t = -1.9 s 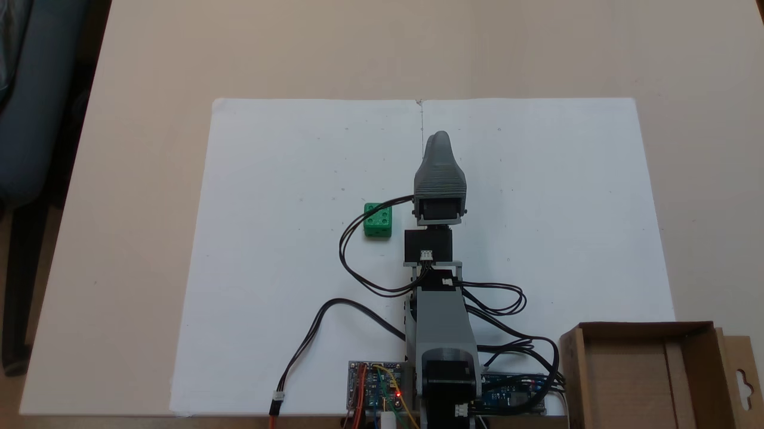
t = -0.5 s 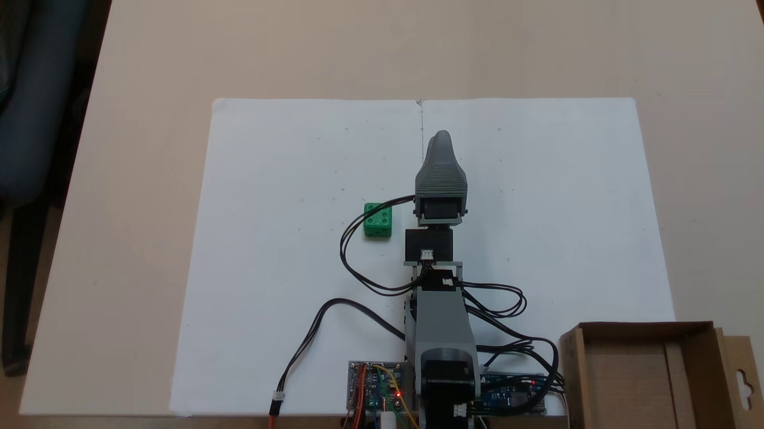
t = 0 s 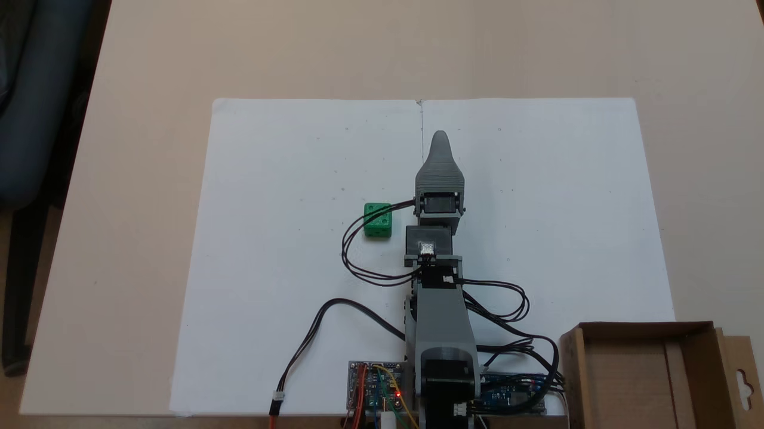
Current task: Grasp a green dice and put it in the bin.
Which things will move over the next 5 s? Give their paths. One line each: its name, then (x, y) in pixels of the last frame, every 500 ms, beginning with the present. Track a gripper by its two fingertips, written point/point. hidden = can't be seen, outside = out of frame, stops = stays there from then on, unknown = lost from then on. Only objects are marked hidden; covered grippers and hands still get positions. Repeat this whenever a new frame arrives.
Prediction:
gripper: (443, 132)/(439, 145) (438, 78)/(434, 112) (430, 95)/(423, 139) (428, 138)/(417, 183) (399, 144)/(391, 189) (382, 144)/(375, 189) (381, 152)/(374, 195) (375, 154)/(370, 197) (368, 163)/(366, 205) stops

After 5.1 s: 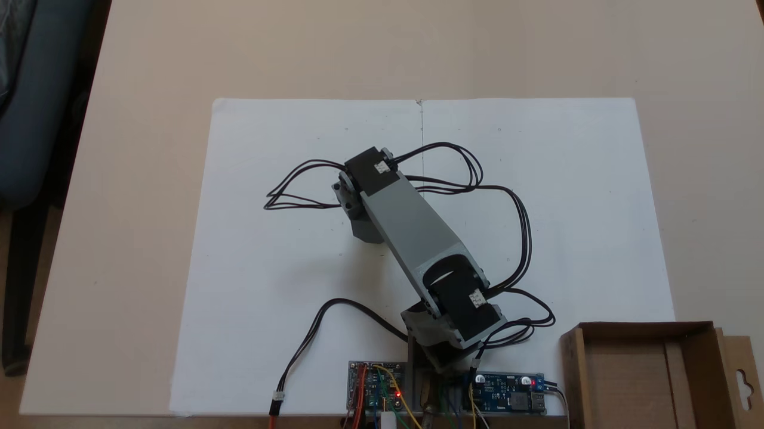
gripper: (371, 168)/(365, 207) (373, 171)/(367, 210) (375, 170)/(368, 208) (374, 171)/(369, 209) (372, 173)/(370, 211) (371, 175)/(369, 213) (373, 175)/(370, 211) (381, 181)/(377, 214) (379, 187)/(376, 216) (376, 194)/(375, 212) (404, 130)/(398, 149)

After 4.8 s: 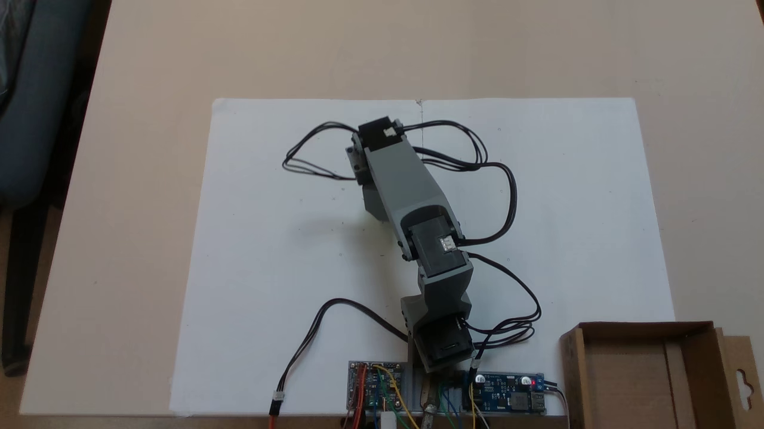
gripper: (385, 171)/(382, 190) (425, 132)/(417, 151) (596, 152)/(579, 170) (728, 339)/(697, 344) (740, 363)/(693, 366) (762, 247)/(703, 264) (538, 10)/(520, 60) (478, 49)/(469, 96) (446, 91)/(443, 130) (440, 150)/(437, 182) (436, 150)/(434, 176)

